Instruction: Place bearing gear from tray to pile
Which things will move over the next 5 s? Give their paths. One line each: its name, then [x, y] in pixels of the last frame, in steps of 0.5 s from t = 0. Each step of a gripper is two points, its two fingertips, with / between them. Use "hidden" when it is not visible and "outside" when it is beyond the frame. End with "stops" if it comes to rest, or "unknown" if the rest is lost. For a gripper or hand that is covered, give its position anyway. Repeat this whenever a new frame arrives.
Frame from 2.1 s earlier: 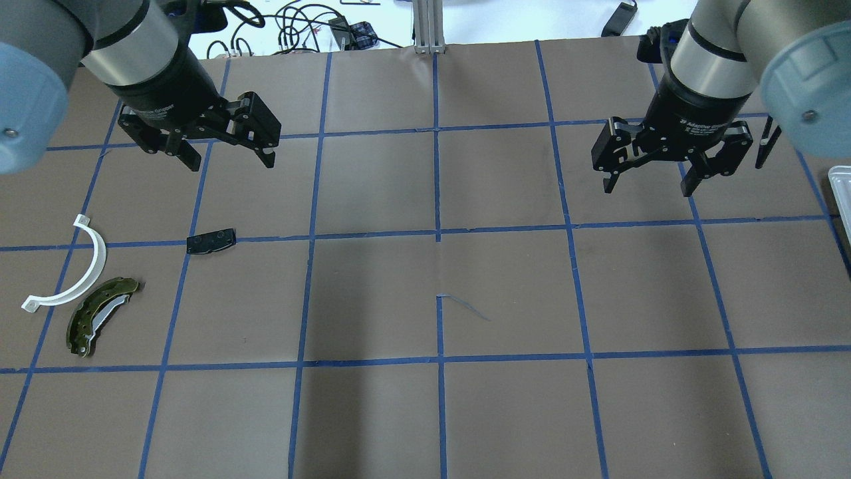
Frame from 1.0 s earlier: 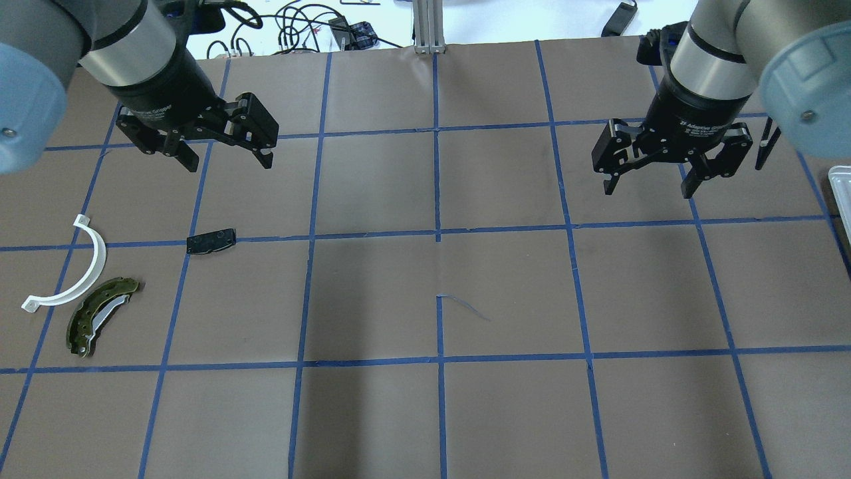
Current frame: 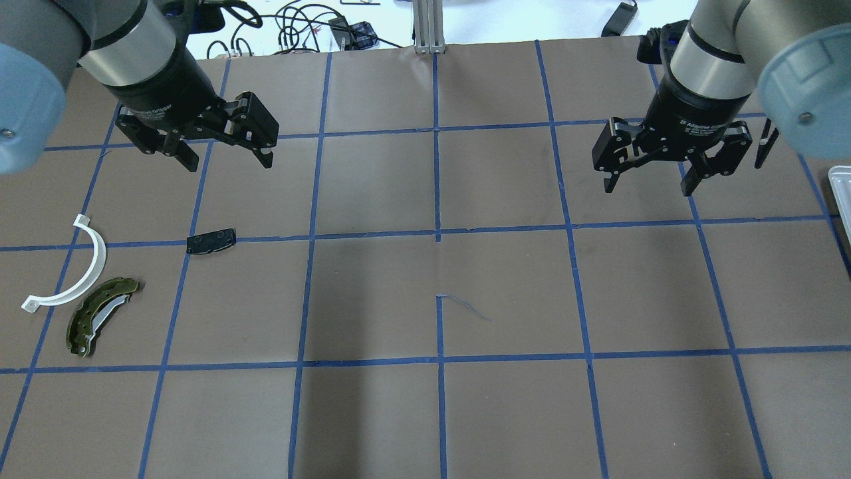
robot's right gripper: [610, 187]/[682, 191] [677, 173]/[751, 178] [763, 169]/[837, 175] outside outside outside outside outside outside outside outside

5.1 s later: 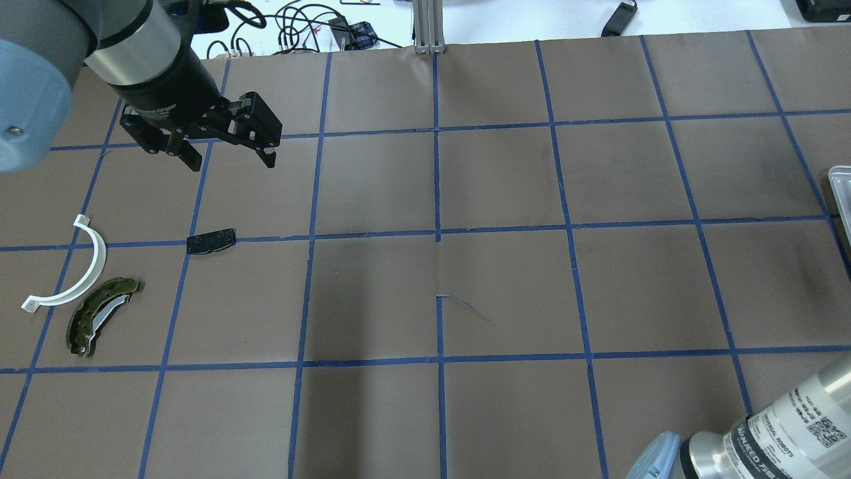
small black bearing gear: hidden hidden hidden [793, 163] [685, 166] [580, 195] [489, 220] [427, 240] [408, 252] [389, 264] [388, 265]
robot's right gripper: outside outside outside [794, 156]/[808, 156] [676, 161]/[691, 162] [562, 188]/[577, 191] [471, 211]/[483, 215] [417, 240]/[428, 245] [392, 258]/[403, 263] [388, 241]/[416, 255] [442, 198]/[491, 214]

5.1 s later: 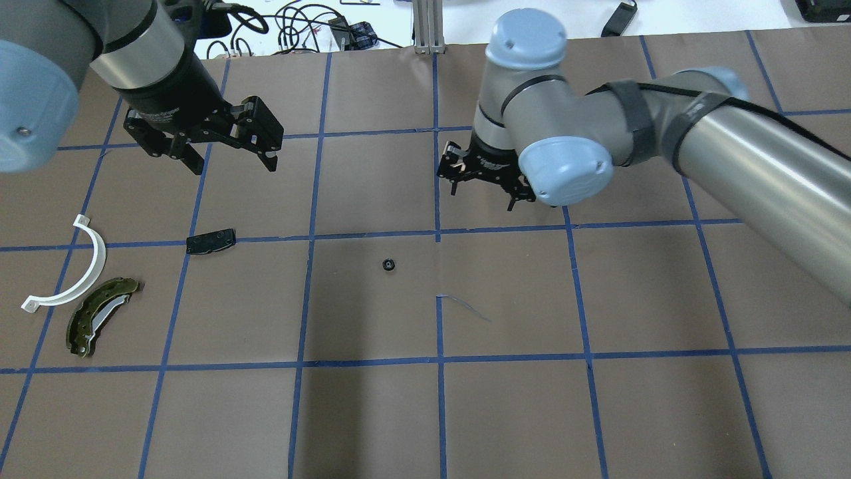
small black bearing gear: [388, 265] [388, 265] [388, 265] [388, 265] [388, 265] [384, 259] [378, 249] [365, 238] [299, 235] [226, 250] [193, 276]
robot's left gripper: [205, 170]/[273, 166] [241, 204]/[299, 201] [295, 245]/[344, 239] [347, 267]/[393, 260] [360, 270]/[405, 264] [366, 266]/[403, 261] [377, 263]/[392, 261] [363, 237]/[377, 235] [294, 231]/[309, 230] [220, 247]/[235, 248] [185, 276]/[200, 278]
robot's right gripper: [459, 191]/[510, 205] [595, 158]/[652, 161] [741, 158]/[798, 150] outside outside outside outside outside outside outside outside

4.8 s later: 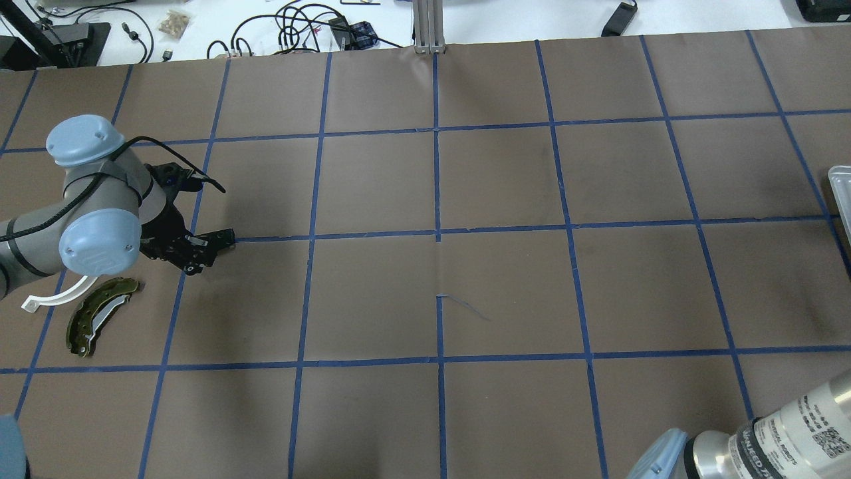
small black bearing gear: hidden hidden [773, 182] [699, 194] [579, 222] [483, 255] [426, 275] [406, 280] stops
robot's left gripper: [192, 268]/[206, 269] [174, 274]/[204, 278] [165, 264]/[210, 269] [162, 242]/[210, 247] [172, 204]/[229, 208] [188, 195]/[253, 199] [187, 189]/[257, 188] [203, 166]/[272, 165] [209, 158]/[276, 158] [225, 174]/[290, 175] [299, 228]/[352, 226]
robot's right gripper: outside outside [832, 195]/[844, 194] [693, 187]/[707, 189] [556, 218]/[570, 222] [470, 256]/[482, 259] [420, 271]/[432, 275] [401, 276]/[413, 280] [389, 237]/[434, 253] [464, 212]/[517, 221] [559, 207]/[618, 214]

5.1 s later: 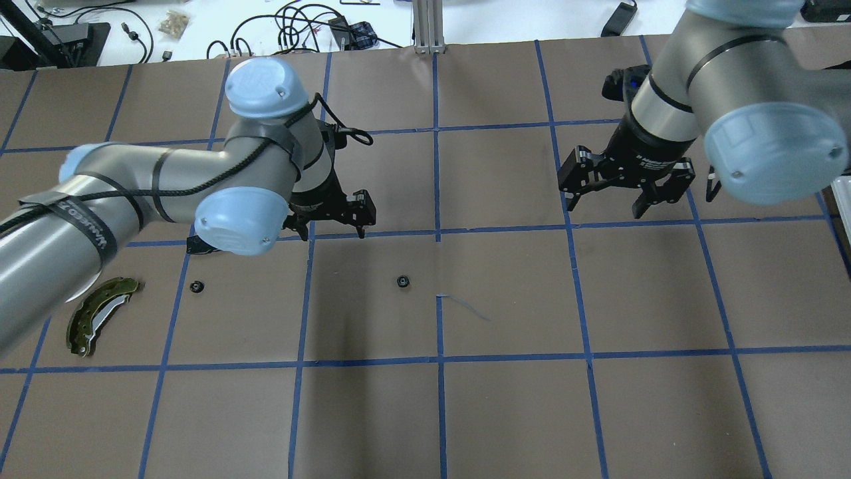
small black bearing gear: [403, 281] [403, 281] [403, 281] [403, 281] [403, 276] [399, 267] [323, 241] [220, 255] [183, 271] [169, 282] [175, 286]
robot's left gripper: [308, 235]/[360, 233] [361, 259]/[410, 255] [378, 280]/[426, 280] [379, 283]/[426, 282] [392, 287]/[414, 286] [397, 269]/[409, 268] [321, 241]/[334, 240] [211, 257]/[224, 259] [163, 278]/[175, 280] [164, 284]/[176, 286] [144, 270]/[186, 276]
robot's right gripper: [569, 206]/[630, 213] [606, 192]/[676, 197] [610, 185]/[683, 190] [592, 180]/[664, 184] stops

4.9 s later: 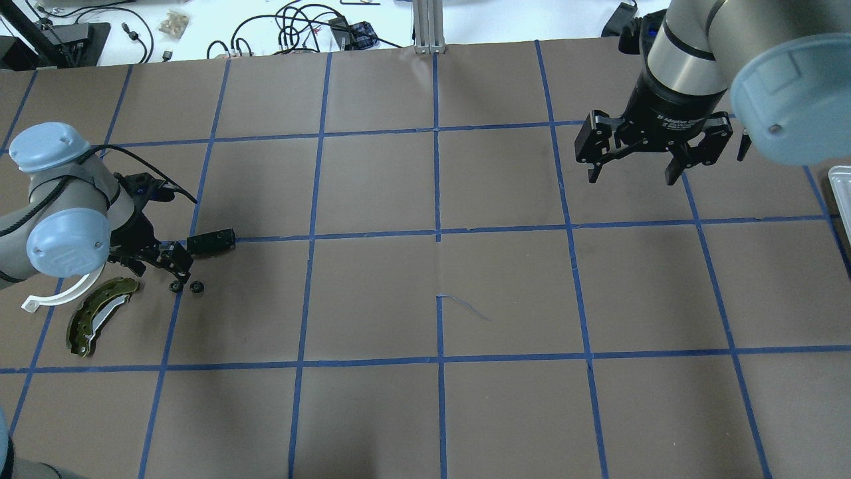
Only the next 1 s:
robot's left gripper: [148, 275]/[185, 280] [142, 203]/[192, 211] [195, 156]/[259, 159]

